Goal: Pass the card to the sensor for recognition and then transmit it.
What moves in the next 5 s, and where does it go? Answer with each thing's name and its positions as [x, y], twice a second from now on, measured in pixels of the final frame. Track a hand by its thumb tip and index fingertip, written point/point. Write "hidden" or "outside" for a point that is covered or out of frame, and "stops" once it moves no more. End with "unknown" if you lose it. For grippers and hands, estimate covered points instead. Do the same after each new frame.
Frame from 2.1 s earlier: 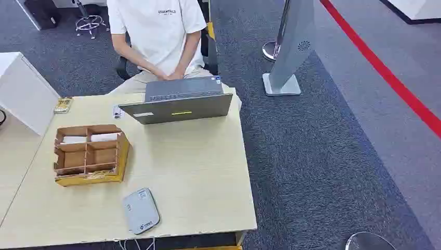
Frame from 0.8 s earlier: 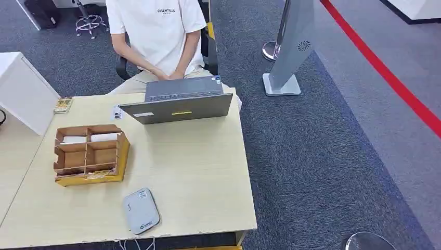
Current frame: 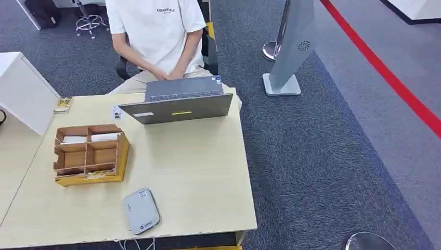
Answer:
white ID card: [118, 112] [118, 112] [111, 99] [103, 86] [79, 82] [65, 89] [60, 81] [54, 68] [43, 64] [66, 118] [89, 173]
robot hand: outside outside outside outside outside [33, 93]/[12, 47] [48, 73]/[56, 48] [44, 70]/[49, 55] [36, 67]/[39, 56] [62, 121]/[64, 111] [88, 175]/[90, 167]
human hand on the left: [170, 77]/[170, 82] [163, 79]/[164, 84] [165, 78]/[166, 84] [166, 78]/[167, 84] [166, 79]/[166, 84] [164, 79]/[164, 84] [163, 79]/[163, 84] [162, 79]/[163, 84] [153, 70]/[158, 77] [157, 68]/[161, 76] [162, 67]/[165, 75]
human hand on the right: [168, 76]/[166, 81] [134, 72]/[128, 76] [124, 74]/[120, 78] [114, 76]/[112, 81] [91, 80]/[90, 84] [71, 85]/[70, 90] [80, 75]/[74, 82] [68, 66]/[68, 71] [140, 65]/[138, 70] [147, 64]/[148, 72] [154, 62]/[158, 73]

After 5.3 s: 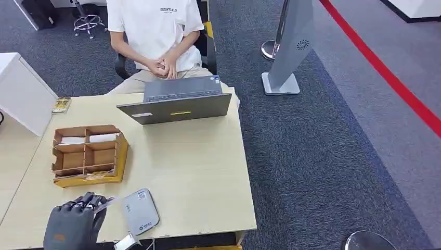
white ID card: [103, 205] [113, 209] [129, 214] [127, 212] [57, 141] [2, 74] [6, 71] [7, 53] [65, 83] [113, 107] [117, 109]
robot hand: [103, 207]/[105, 200] [114, 211]/[114, 204] [130, 217]/[130, 209] [125, 213]/[126, 206] [54, 147]/[54, 138] [1, 85]/[0, 74] [0, 82]/[0, 70] [0, 59]/[0, 48] [14, 77]/[2, 45] [33, 103]/[13, 56] [77, 178]/[63, 139]
human hand on the left: [165, 66]/[167, 74] [165, 72]/[166, 78] [165, 70]/[167, 77] [164, 68]/[169, 75] [166, 75]/[168, 81] [158, 79]/[160, 85] [159, 79]/[160, 85] [158, 79]/[160, 85] [154, 77]/[156, 83] stops
human hand on the right: [158, 61]/[164, 73] [159, 66]/[165, 77] [159, 64]/[165, 75] [159, 58]/[159, 70] [114, 76]/[107, 87] [32, 55]/[25, 80] [6, 65]/[10, 73] [10, 50]/[14, 56] [69, 77]/[71, 82] [116, 95]/[118, 101] [139, 81]/[142, 86]

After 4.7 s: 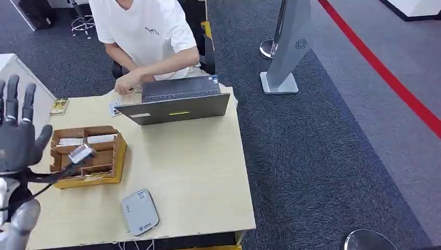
robot hand: [48, 126]/[32, 84] [96, 212]/[83, 175] [103, 215]/[87, 179] [94, 203]/[78, 167] [91, 195]/[77, 162] [93, 191]/[82, 155] [95, 184]/[85, 148] [93, 182]/[81, 147] [92, 180]/[80, 146] [95, 176]/[83, 138] [96, 175]/[83, 139]
human hand on the left: [152, 76]/[154, 83] [154, 77]/[152, 85] [165, 70]/[163, 79] [169, 63]/[174, 74] [170, 55]/[176, 69] [170, 63]/[174, 73] [168, 59]/[174, 70] stops
human hand on the right: [117, 90]/[121, 95] [153, 75]/[156, 79] [156, 74]/[159, 79] [162, 64]/[166, 71] [162, 60]/[165, 66] [163, 66]/[167, 70] [161, 64]/[165, 68] stops

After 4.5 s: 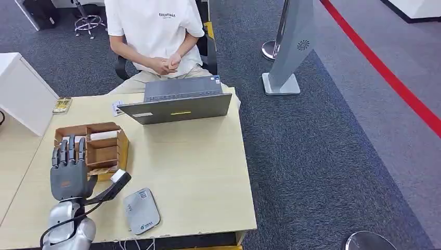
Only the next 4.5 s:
yellow card: [98, 172] [98, 172] [99, 171] [99, 169] [100, 167] [101, 165] [102, 163] [107, 153] [105, 102] hidden
robot hand: [95, 176]/[83, 138] [96, 175]/[83, 139] [97, 174]/[85, 141] [98, 172]/[89, 147] [99, 169]/[93, 154] [99, 167]/[96, 158] [100, 165]/[99, 157] [107, 155]/[106, 145] [100, 103]/[104, 91] [68, 32]/[70, 21]
human hand on the left: [169, 60]/[176, 70] [168, 59]/[175, 70] [167, 58]/[175, 69] [166, 60]/[174, 71] [165, 61]/[172, 72] [165, 64]/[171, 73] [163, 66]/[167, 73] [159, 65]/[163, 72] [161, 68]/[164, 76] [161, 74]/[159, 80]
human hand on the right: [165, 63]/[168, 68] [163, 62]/[167, 67] [161, 62]/[165, 67] [162, 64]/[165, 68] [163, 65]/[165, 70] [164, 65]/[166, 70] [167, 65]/[169, 71] [163, 63]/[163, 72] [134, 53]/[132, 71] [82, 19]/[79, 31]

